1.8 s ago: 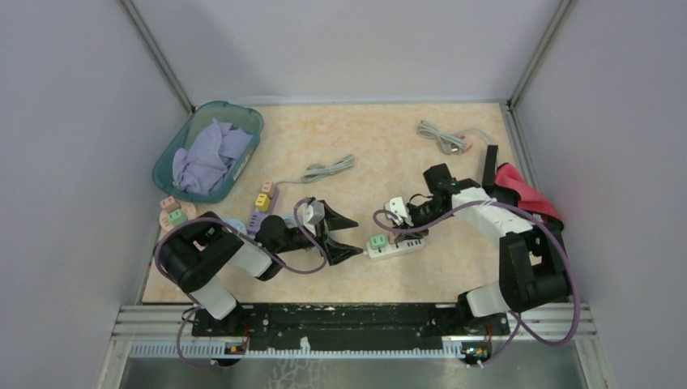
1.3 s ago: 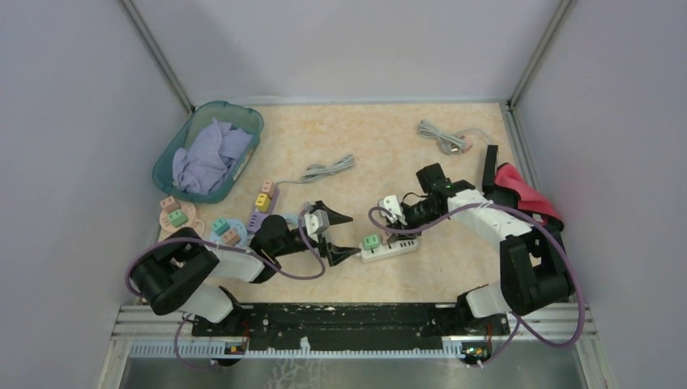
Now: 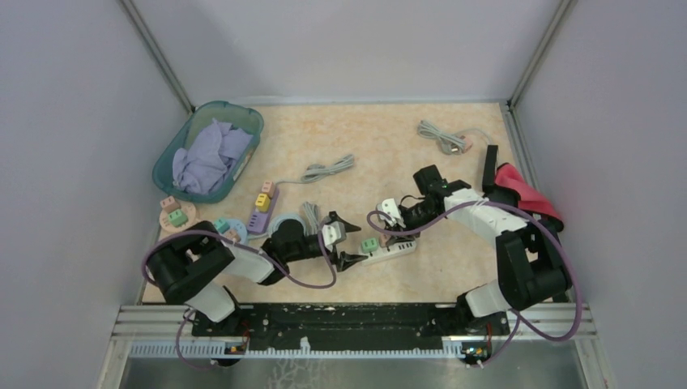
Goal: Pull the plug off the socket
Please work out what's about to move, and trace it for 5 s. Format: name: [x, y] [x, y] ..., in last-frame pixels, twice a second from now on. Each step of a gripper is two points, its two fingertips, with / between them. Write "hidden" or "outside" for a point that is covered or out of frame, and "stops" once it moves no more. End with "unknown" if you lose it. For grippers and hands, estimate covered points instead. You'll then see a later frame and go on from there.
pink cube plug: [385, 240] [385, 240] [385, 241] [385, 240] [385, 242] [385, 241] [386, 239] [388, 235] [398, 213] [409, 192] [422, 175]
robot's left gripper: [362, 230]/[368, 256] [373, 238]/[376, 248] stops
robot's right gripper: [385, 242]/[382, 235] [384, 242]/[382, 235] [380, 245]/[378, 238] [383, 243]/[380, 236] [382, 247]/[379, 240] [381, 244]/[379, 237] [385, 246]/[382, 239] [386, 241]/[383, 234] [396, 212]/[396, 205] [404, 195]/[407, 189] [425, 170]/[431, 168]

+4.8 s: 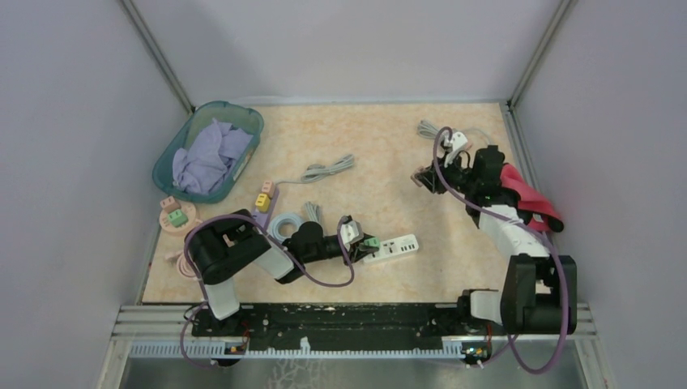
pink cube plug: [419, 177] [429, 171] [435, 167] [441, 162] stops
robot's left gripper: [376, 239]/[378, 248] [375, 239]/[378, 247] [375, 239]/[378, 247] [375, 239]/[378, 247] [373, 240]/[377, 254] [369, 231]/[376, 253] [350, 232]/[360, 255] [334, 237]/[346, 260] [335, 240]/[346, 262] [348, 243]/[357, 267] [356, 246]/[364, 272]
robot's right gripper: [417, 174]/[422, 170] [428, 165]/[434, 165] [433, 154]/[439, 154] [434, 153]/[451, 154] [423, 154]/[436, 141] [405, 207]/[408, 185] [392, 224]/[392, 199] [380, 241]/[376, 217] [374, 251]/[368, 231] [369, 251]/[367, 244] [369, 251]/[367, 244]

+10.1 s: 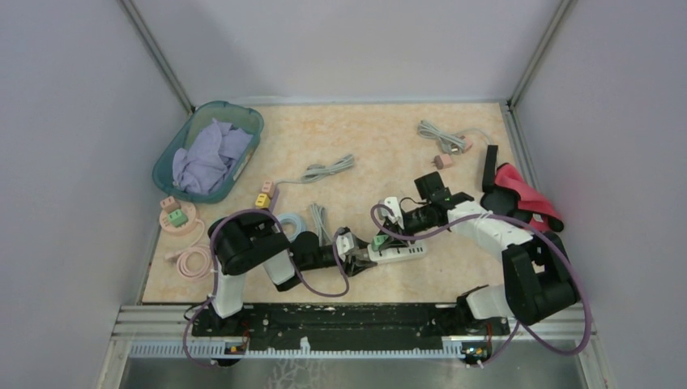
green cube plug: [380, 241] [379, 240] [379, 235] [384, 219] [390, 201] [400, 184] [411, 168] [419, 157] [426, 153] [433, 150] [433, 150]
robot's right gripper: [378, 245]/[376, 238] [374, 246]/[372, 239] [377, 240]/[376, 233] [372, 243]/[370, 236] [391, 200]/[393, 194] [409, 174]/[414, 171] [414, 164]/[420, 162] [415, 151]/[420, 150] [420, 151]/[431, 149] [414, 152]/[436, 142] [395, 190]/[406, 168]

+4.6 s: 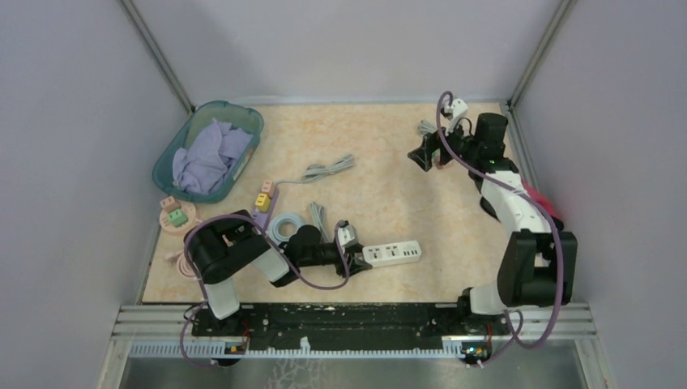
white power strip: [392, 254] [393, 253] [394, 253] [395, 252] [397, 251] [399, 250] [398, 250] [399, 242] [400, 231] [408, 215] [427, 176]
robot's left gripper: [368, 251]/[372, 265] [368, 252]/[373, 266] [369, 250]/[373, 264] [370, 248]/[374, 262] [372, 248]/[376, 262] [374, 247]/[378, 261] [374, 245]/[378, 259] [369, 236]/[374, 252] [368, 232]/[373, 247] [351, 211]/[367, 237] [342, 216]/[359, 240]
robot's right gripper: [409, 154]/[430, 139] [393, 201]/[401, 178] [394, 212]/[399, 185] [394, 220]/[396, 192] [387, 232]/[387, 202] [384, 236]/[382, 205] [380, 246]/[376, 215] [379, 257]/[373, 228] [379, 248]/[376, 233] [391, 219]/[393, 205] [410, 174]/[420, 164]

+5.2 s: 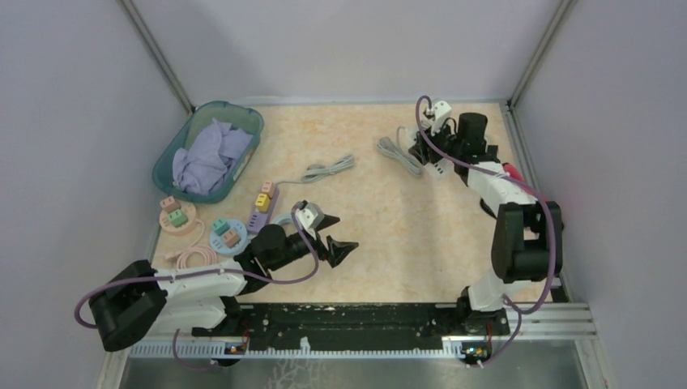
white power strip: [432, 156] [448, 146] [458, 163] [463, 176] [464, 177] [469, 174] stops
robot's left gripper: [340, 219]/[357, 242] [337, 221]/[355, 243] [338, 225]/[356, 246] [339, 226]/[356, 246] [339, 225]/[356, 246] [340, 224]/[357, 245] [338, 222]/[357, 243] [327, 202]/[348, 218] [299, 183]/[325, 190] [267, 182]/[297, 186] [257, 195]/[285, 195]
robot's right gripper: [411, 149]/[422, 141] [430, 137]/[443, 132] [451, 161]/[463, 157] [450, 171]/[463, 170] [450, 171]/[464, 170] [445, 169]/[471, 167] [447, 151]/[474, 145] [439, 130]/[466, 116] [420, 168]/[432, 152] stops

